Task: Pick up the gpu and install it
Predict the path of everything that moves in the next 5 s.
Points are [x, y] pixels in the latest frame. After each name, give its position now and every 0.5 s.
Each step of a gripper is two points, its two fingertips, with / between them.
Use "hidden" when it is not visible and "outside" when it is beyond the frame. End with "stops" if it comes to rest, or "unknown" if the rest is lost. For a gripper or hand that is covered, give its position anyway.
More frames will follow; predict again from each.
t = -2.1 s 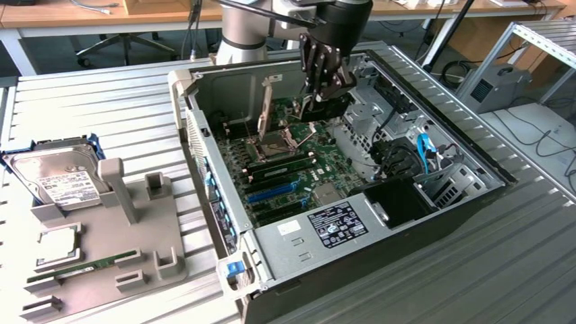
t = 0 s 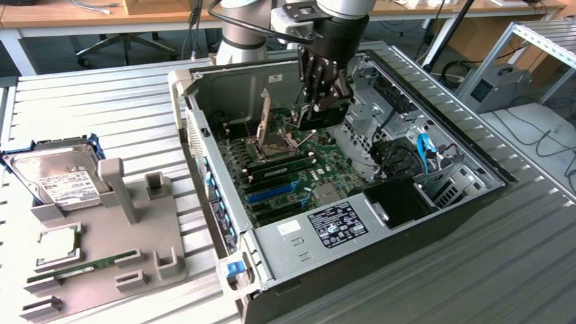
graphics card with metal bracket: [302, 121] [302, 121] [301, 121] [301, 122] [302, 124] [303, 125] [304, 127] [305, 129] stops
gripper: [309, 109]/[313, 116] [309, 110]/[313, 116] [308, 110]/[312, 117] [308, 111]/[312, 118] [309, 113]/[313, 120] [310, 115]/[314, 121] [311, 116]/[315, 123] [312, 118]/[316, 125] stops

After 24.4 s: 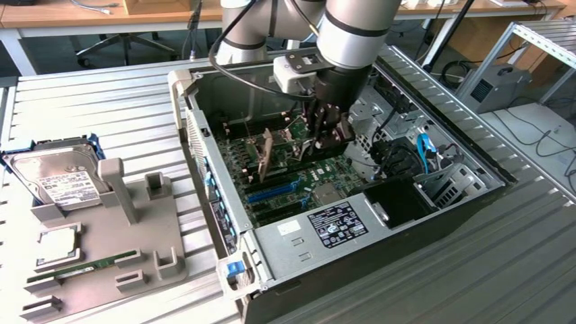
graphics card with metal bracket: [302, 155] [298, 157] [294, 159] [290, 161] [287, 163] [284, 166] [282, 168] [279, 171] [275, 174] [269, 178] [267, 181]
gripper: [311, 144]/[315, 151] [307, 144]/[311, 151] [301, 147]/[305, 154] [297, 150]/[301, 157] [294, 152]/[298, 160] [292, 154]/[296, 161] [291, 157]/[295, 164] [288, 160]/[292, 167] [284, 163]/[288, 171] [279, 167]/[283, 174] [275, 171]/[279, 178]

